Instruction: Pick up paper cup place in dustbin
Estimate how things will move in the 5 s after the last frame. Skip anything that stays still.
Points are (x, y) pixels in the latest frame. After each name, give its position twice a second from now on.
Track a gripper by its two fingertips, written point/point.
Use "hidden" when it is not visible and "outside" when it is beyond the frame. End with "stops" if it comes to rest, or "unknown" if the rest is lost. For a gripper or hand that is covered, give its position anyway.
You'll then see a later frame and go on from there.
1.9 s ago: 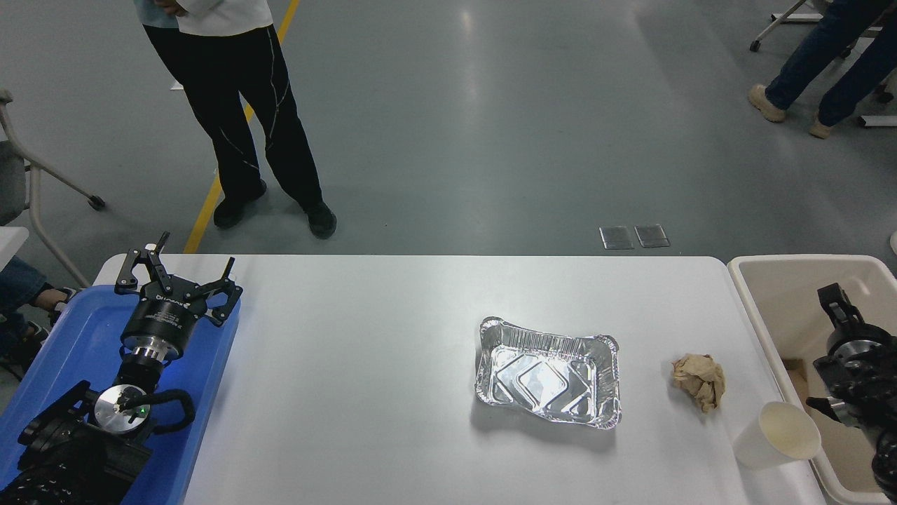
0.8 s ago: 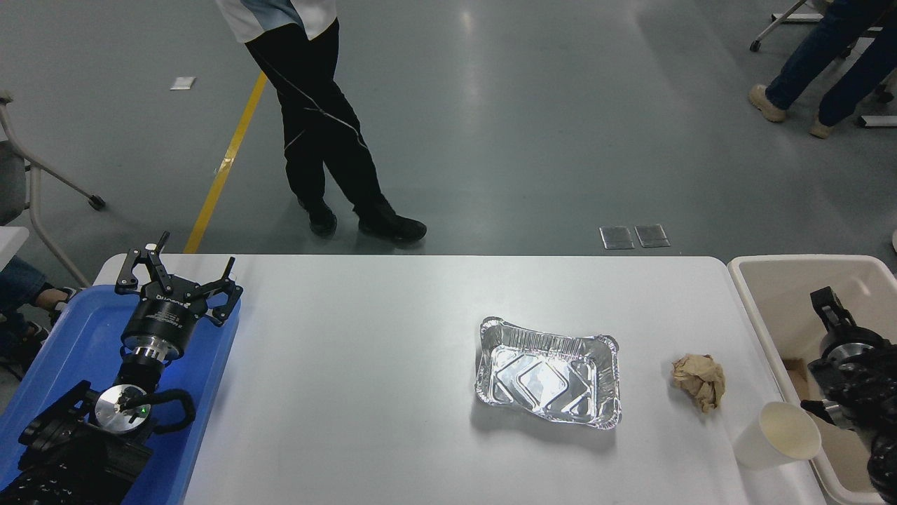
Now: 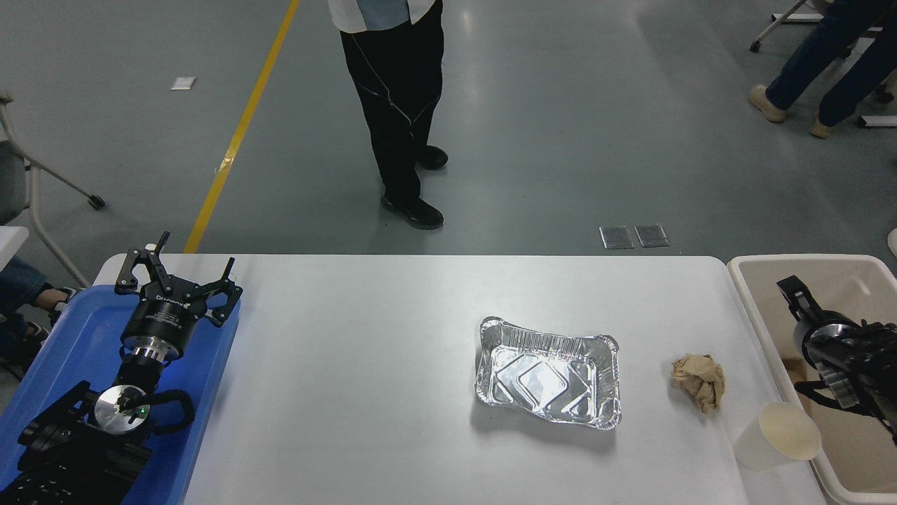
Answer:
robot's right gripper: (793, 294)/(821, 341) (790, 275)/(828, 320) (765, 270)/(813, 308) (724, 266)/(783, 295) (690, 297)/(760, 312) (682, 297)/(759, 306) (678, 309)/(758, 313) (727, 348)/(807, 361) (775, 397)/(850, 424) (796, 418)/(868, 451) (820, 459)/(826, 463)

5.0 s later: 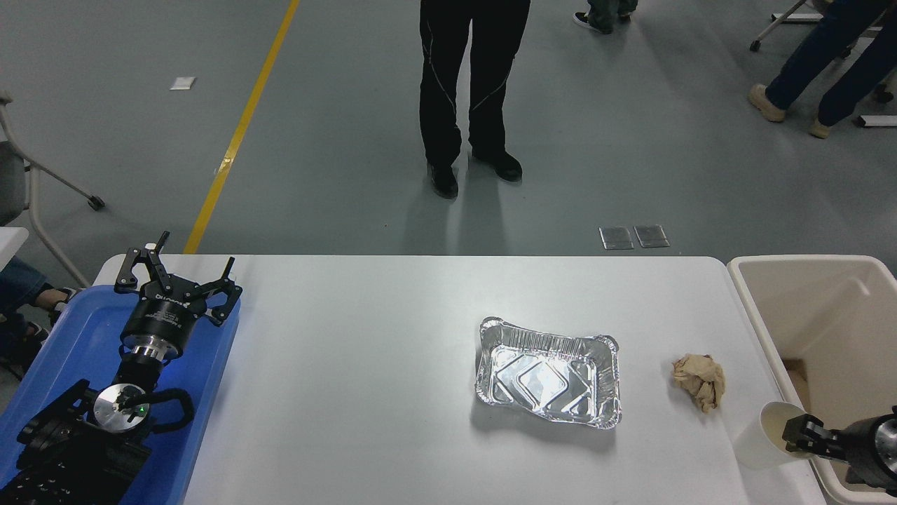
white paper cup: (775, 436) (794, 446) (797, 427) (802, 343) (802, 276) (809, 290) (835, 306) (859, 341) (845, 372) hidden hidden
robot's right gripper: (821, 461)/(822, 462) (813, 466)/(813, 466) (811, 447)/(811, 447) (816, 372)/(816, 372) (813, 295)/(813, 295) (823, 309)/(823, 309) (849, 323)/(849, 323) (874, 356)/(874, 356) (845, 357)/outside (832, 353)/(884, 395) (783, 315)/(835, 350)

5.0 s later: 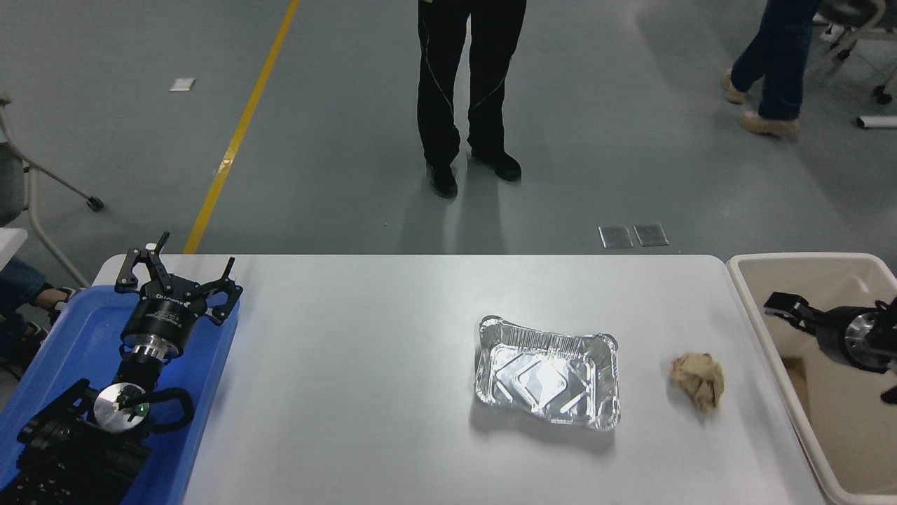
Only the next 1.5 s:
robot's right gripper: (780, 314)/(832, 349) (679, 314)/(740, 332) (621, 324)/(696, 333) (614, 307)/(695, 311)

